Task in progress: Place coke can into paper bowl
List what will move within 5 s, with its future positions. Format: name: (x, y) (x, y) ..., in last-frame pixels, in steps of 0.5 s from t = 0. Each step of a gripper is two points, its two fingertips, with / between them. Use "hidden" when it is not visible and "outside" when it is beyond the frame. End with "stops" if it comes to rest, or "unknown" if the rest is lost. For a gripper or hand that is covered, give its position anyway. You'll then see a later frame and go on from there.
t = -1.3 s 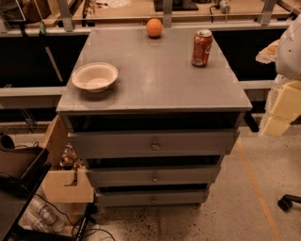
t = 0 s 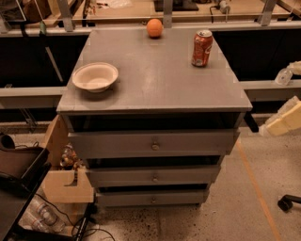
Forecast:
robot gripper: (262, 131)/(288, 67) (255, 99)/(296, 38) (251, 78)/(299, 17) (246, 77)/(295, 16) (221, 68)/(266, 23) (202, 59)/(243, 27) (193, 53)/(230, 29) (188, 53)/(222, 35) (187, 52)/(212, 38) (188, 48)/(203, 39) (189, 47)/(198, 40)

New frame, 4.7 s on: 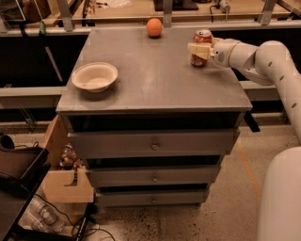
red coke can: (201, 48) (198, 48) (192, 47) (169, 48) (143, 49) (120, 43) (103, 40) (95, 47) (93, 54) (94, 61) (94, 64)
robot gripper: (189, 47)/(200, 40) (187, 47)/(196, 39) (181, 47)/(190, 38) (158, 50)/(168, 39) (133, 53)/(140, 39) (109, 47)/(117, 32) (91, 44)/(99, 28) (82, 50)/(91, 35) (79, 57)/(88, 41) (82, 66)/(91, 48) (82, 69)/(90, 50)

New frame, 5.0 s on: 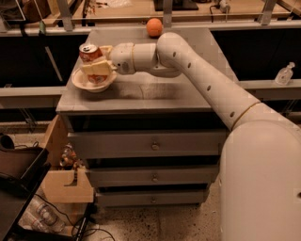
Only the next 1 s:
red coke can: (94, 64) (92, 65) (90, 69)

